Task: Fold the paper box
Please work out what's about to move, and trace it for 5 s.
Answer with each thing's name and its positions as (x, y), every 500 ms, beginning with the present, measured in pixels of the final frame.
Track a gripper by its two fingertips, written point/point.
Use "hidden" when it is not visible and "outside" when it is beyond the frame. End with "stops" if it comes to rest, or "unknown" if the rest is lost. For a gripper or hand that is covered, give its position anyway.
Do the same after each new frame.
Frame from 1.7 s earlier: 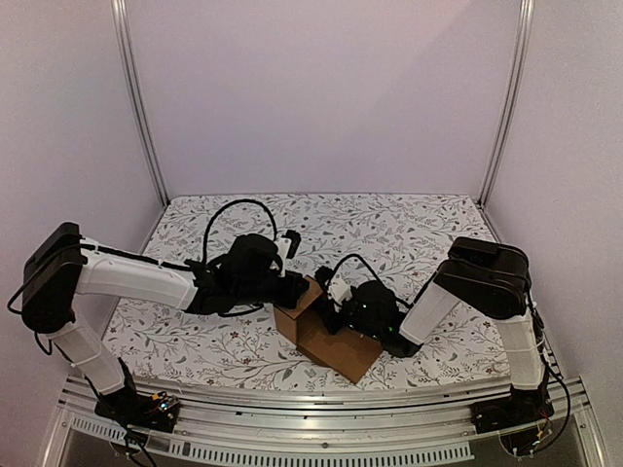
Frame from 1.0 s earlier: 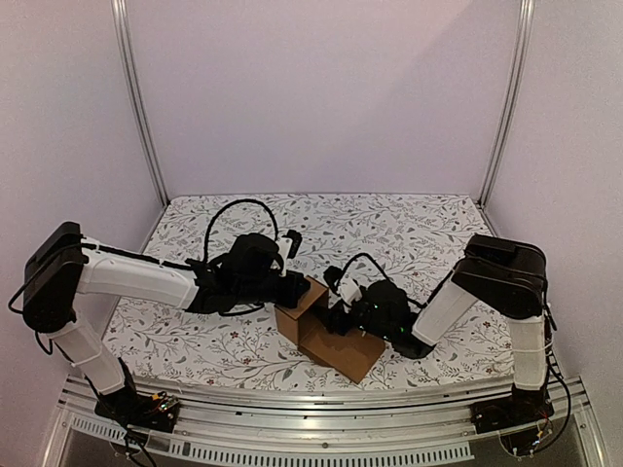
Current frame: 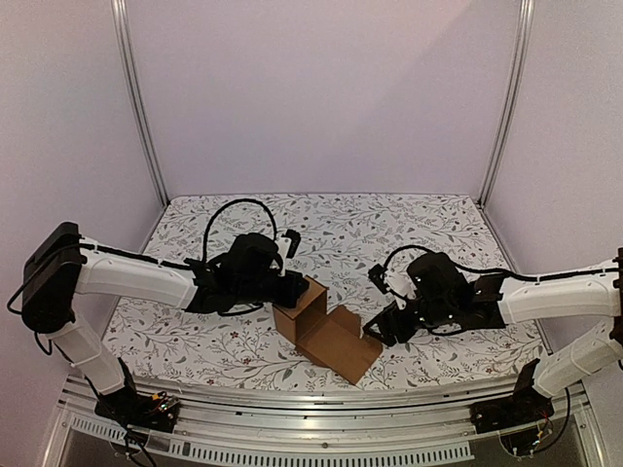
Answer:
brown cardboard box: (320, 327) (320, 327) (321, 328) (323, 315) (333, 305) (348, 306) (347, 301) (346, 298) stops
robot's left gripper: (305, 284)/(307, 284) (305, 284)/(307, 284) (305, 284)/(307, 285) (289, 261)/(298, 262) (276, 250)/(289, 255) (300, 274)/(313, 281) (309, 297)/(322, 302) (309, 308)/(321, 313) (298, 307)/(313, 312) (301, 284)/(317, 295) (308, 275)/(321, 286)
robot's right gripper: (365, 329)/(383, 314) (370, 353)/(384, 342) (373, 345)/(376, 343) (379, 317)/(379, 317) (391, 272)/(391, 272) (390, 263)/(390, 262) (378, 256)/(378, 256) (374, 266)/(372, 248) (390, 257)/(395, 230) (401, 285)/(424, 259) (389, 295)/(414, 278)

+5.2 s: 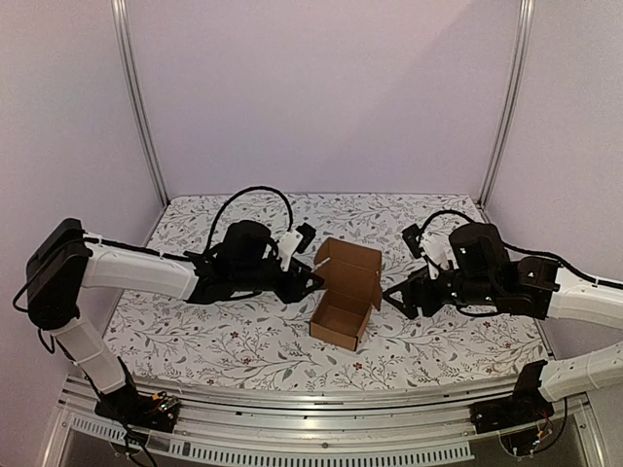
brown cardboard box: (346, 296) (346, 296) (346, 290) (333, 287) (328, 285) (326, 282) (331, 284) (334, 286) (336, 288) stops
robot's left gripper: (310, 271)/(322, 281) (318, 270)/(323, 274) (316, 268)/(316, 269) (304, 267)/(304, 267) (299, 268)/(299, 268) (299, 265)/(299, 266) (310, 272)/(310, 272) (317, 272)/(317, 272) (319, 275)/(319, 276) (322, 276)/(323, 276) (329, 279)/(329, 279)
robot's right gripper: (385, 294)/(409, 278) (372, 301)/(394, 288) (369, 296)/(386, 287) (364, 274)/(378, 266) (361, 275)/(363, 274) (356, 275)/(356, 275) (356, 276)/(356, 276) (355, 281)/(355, 281) (356, 283)/(357, 283) stops

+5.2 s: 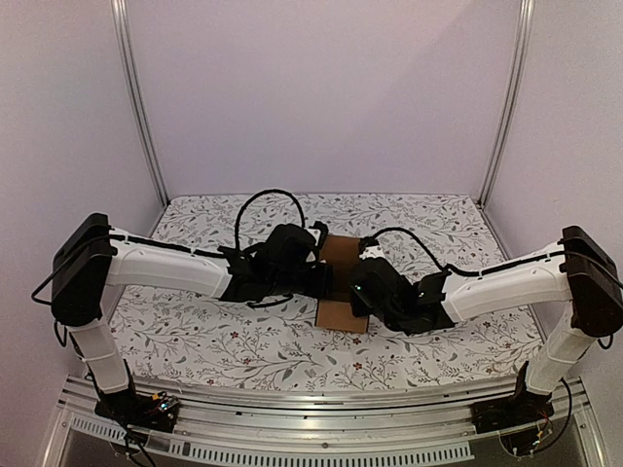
brown cardboard box: (342, 287) (341, 290) (346, 293) (353, 297) (361, 305) (364, 309) (361, 311) (358, 312) stops
robot's left gripper: (332, 279)/(332, 279) (332, 285)/(332, 285) (333, 287)/(334, 287) (338, 284)/(338, 284) (344, 291)/(345, 292) (343, 295)/(346, 297) (332, 301)/(346, 310) (328, 311)/(344, 325) (317, 320)/(331, 336) (329, 296)/(343, 305) (318, 301)/(337, 309)
robot's right gripper: (361, 285)/(361, 285) (355, 285)/(365, 283) (363, 272)/(386, 267) (390, 254)/(416, 248) (389, 249)/(408, 245) (368, 270)/(368, 270) (364, 290)/(364, 290) (367, 305)/(367, 305) (364, 306)/(364, 306) (375, 299)/(386, 296) (380, 301)/(405, 296)

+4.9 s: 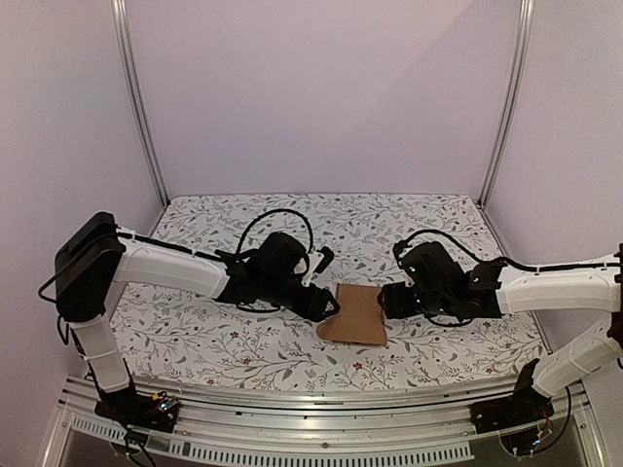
brown cardboard box: (357, 314) (357, 314) (356, 316) (356, 317) (356, 317) (356, 317) (352, 316) (348, 315) (331, 312) (312, 313) (292, 313)
robot's left gripper: (319, 300)/(338, 308) (322, 301)/(340, 304) (325, 304)/(342, 302) (324, 310)/(341, 305) (325, 319)/(343, 307) (330, 320)/(345, 305) (335, 319)/(345, 304) (329, 322)/(337, 306) (308, 315)/(309, 293) (286, 316)/(285, 291) (279, 321)/(278, 294)
robot's right gripper: (380, 298)/(405, 293) (374, 304)/(394, 303) (377, 302)/(384, 303) (380, 302)/(380, 302) (380, 301)/(380, 302) (380, 302)/(380, 302) (380, 302)/(380, 302) (375, 291)/(391, 292) (369, 289)/(388, 262) (353, 341)/(357, 281) (330, 346)/(329, 298)

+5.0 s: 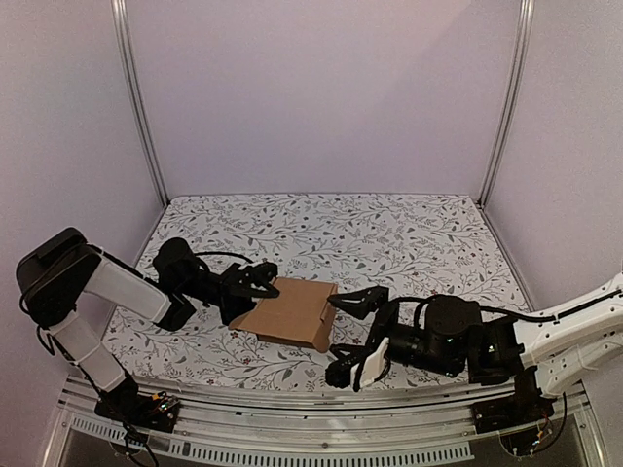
brown cardboard box: (292, 313) (290, 314) (295, 314) (327, 306) (336, 309) (332, 312) (320, 312) (317, 310) (318, 305) (318, 301) (315, 299)
robot's left gripper: (279, 321)/(278, 294) (279, 323)/(277, 297) (278, 326)/(275, 297) (282, 320)/(269, 287) (265, 259)/(273, 259) (279, 281)/(297, 297) (278, 286)/(296, 298) (291, 291)/(291, 291) (298, 281)/(298, 281) (301, 276)/(301, 276) (299, 271)/(299, 271)
robot's right gripper: (330, 346)/(329, 298) (320, 329)/(320, 300) (320, 328)/(322, 301) (352, 324)/(358, 291) (376, 316)/(387, 286) (351, 336)/(355, 311) (339, 333)/(343, 309) (338, 335)/(343, 311) (332, 331)/(341, 308) (330, 328)/(341, 306) (326, 326)/(336, 303)

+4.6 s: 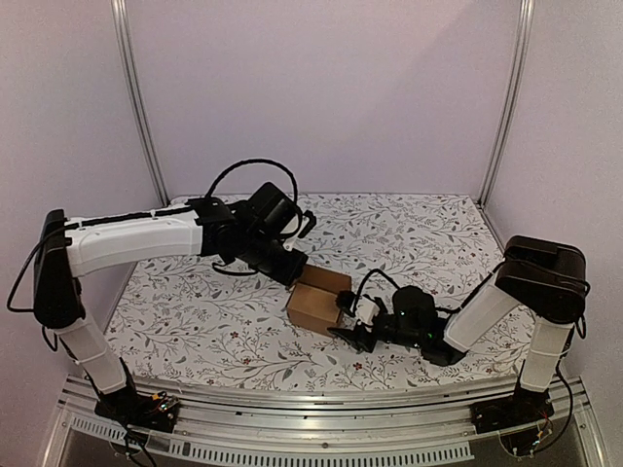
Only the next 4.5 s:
brown cardboard box: (317, 301) (314, 298) (311, 296) (310, 295) (310, 295) (322, 296) (328, 294) (333, 291) (337, 292) (341, 295)
robot's left gripper: (301, 275)/(301, 275) (298, 271)/(298, 271) (294, 271)/(295, 272) (293, 270)/(293, 270) (291, 272)/(292, 272) (297, 278)/(297, 278) (297, 283)/(297, 283) (302, 282)/(302, 282) (308, 281)/(309, 281) (315, 282)/(316, 282)
robot's right gripper: (330, 328)/(340, 305) (326, 326)/(336, 303) (323, 324)/(333, 302) (320, 322)/(332, 301) (322, 320)/(333, 301) (325, 320)/(344, 292) (349, 286)/(376, 258) (350, 264)/(365, 250) (343, 284)/(343, 284) (341, 284)/(341, 284)

